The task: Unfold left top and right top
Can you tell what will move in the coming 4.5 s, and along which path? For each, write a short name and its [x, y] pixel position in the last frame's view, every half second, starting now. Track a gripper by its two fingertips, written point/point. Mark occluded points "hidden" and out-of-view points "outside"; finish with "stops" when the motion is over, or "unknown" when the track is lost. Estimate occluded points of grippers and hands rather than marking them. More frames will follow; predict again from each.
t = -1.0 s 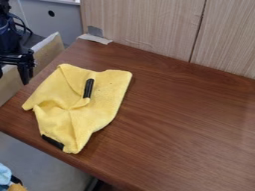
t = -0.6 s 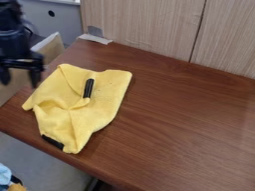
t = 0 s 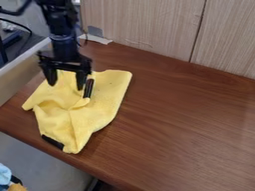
yellow cloth with black tape: [76, 103] [76, 103] [75, 103] [76, 103] [81, 103] [84, 107] [88, 109] [88, 110] [88, 112] [88, 113]
black robot gripper: [52, 86]/[80, 90] [70, 92]/[91, 96] [82, 96]/[88, 96] [88, 94]/[92, 94] [108, 85]/[112, 86] [130, 98]/[134, 99] [144, 113]/[148, 114] [137, 103]/[148, 107] [130, 94]/[149, 100] [123, 84]/[149, 93]

